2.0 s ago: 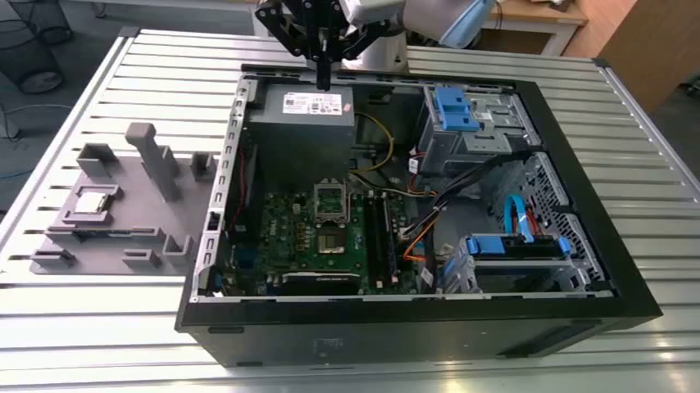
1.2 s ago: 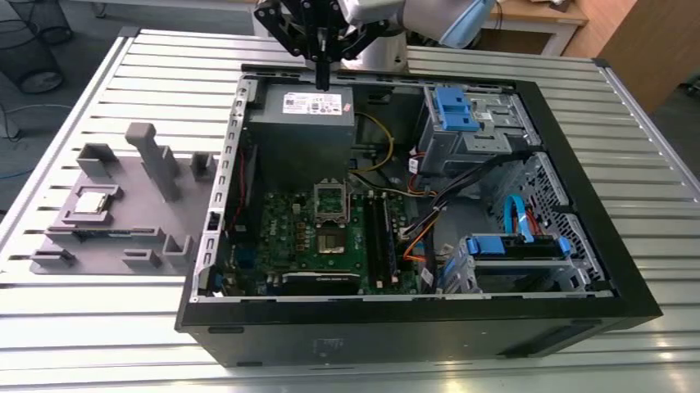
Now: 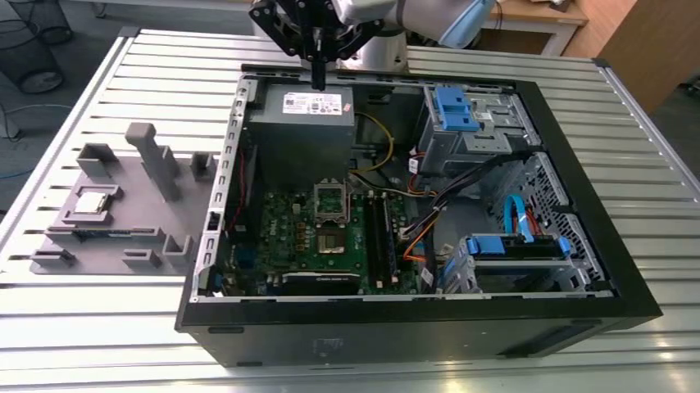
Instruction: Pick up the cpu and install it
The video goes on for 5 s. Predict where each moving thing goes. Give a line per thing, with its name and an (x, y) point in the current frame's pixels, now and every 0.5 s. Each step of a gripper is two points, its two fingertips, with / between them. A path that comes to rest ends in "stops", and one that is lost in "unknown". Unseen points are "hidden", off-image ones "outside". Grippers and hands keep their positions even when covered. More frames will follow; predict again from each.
gripper: (319, 96)/(319, 96) (317, 96)/(317, 96) (315, 96)/(315, 96) (314, 96)/(314, 96) (313, 96)/(313, 96) (311, 96)/(311, 96) (310, 96)/(310, 96) (309, 96)/(309, 96) (306, 95)/(306, 95) stops

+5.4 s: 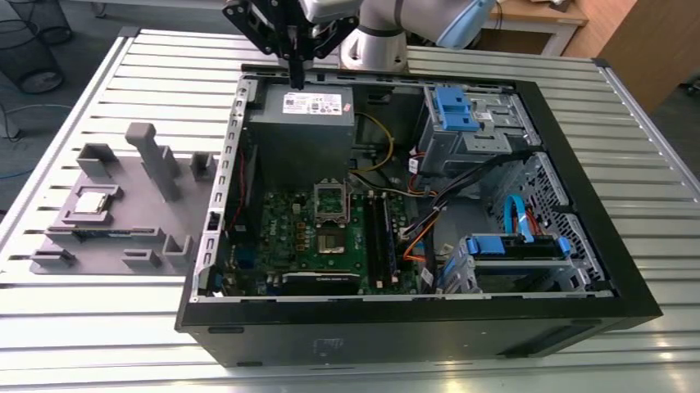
gripper: (299, 95)/(299, 95) (294, 95)/(294, 95) (289, 95)/(289, 95) (285, 95)/(285, 95) (280, 94)/(279, 94) (273, 94)/(273, 94) (268, 93)/(267, 93) (261, 92)/(261, 92) (256, 92)/(256, 92) (251, 92)/(251, 92) (247, 91)/(247, 91)

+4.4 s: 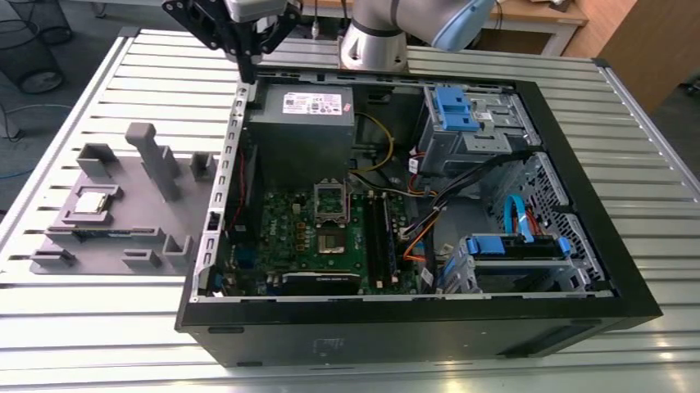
gripper: (252, 92)/(252, 92) (248, 91)/(248, 91) (244, 91)/(244, 91) (240, 91)/(240, 91) (235, 91)/(235, 91) (230, 90)/(230, 90) (226, 90)/(226, 90) (220, 90)/(220, 90) (214, 90)/(214, 90) (208, 89)/(208, 89) (204, 89)/(204, 89)

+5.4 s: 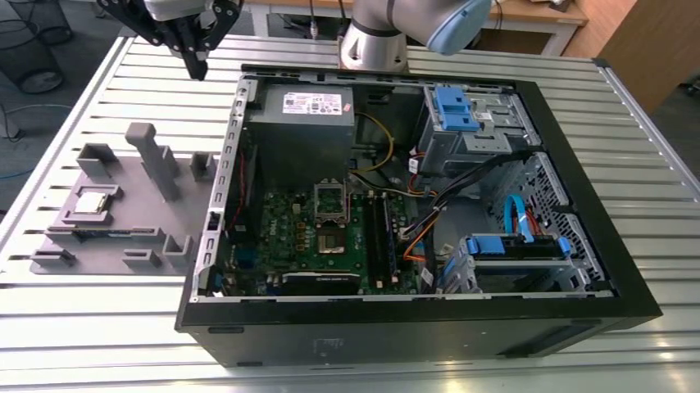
gripper: (204, 89)/(203, 89) (201, 89)/(201, 89) (198, 89)/(198, 89) (195, 89)/(195, 89) (193, 89)/(193, 89) (191, 89)/(190, 89) (187, 89)/(187, 89) (183, 89)/(183, 89) (180, 89)/(180, 89) (177, 89)/(177, 89) (174, 89)/(174, 89)

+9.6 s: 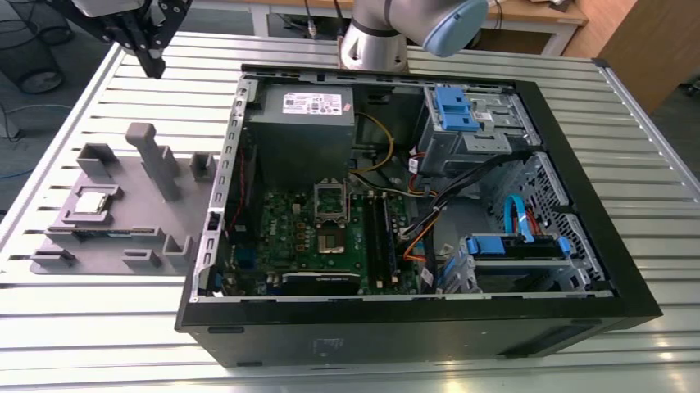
gripper: (162, 89)/(162, 89) (161, 89)/(161, 89) (160, 89)/(160, 89) (159, 89)/(159, 89) (158, 89)/(157, 89) (156, 89)/(155, 89) (155, 89)/(155, 89) (155, 89)/(155, 89) (153, 89)/(152, 89) (143, 90)/(143, 90) (132, 91)/(132, 91)

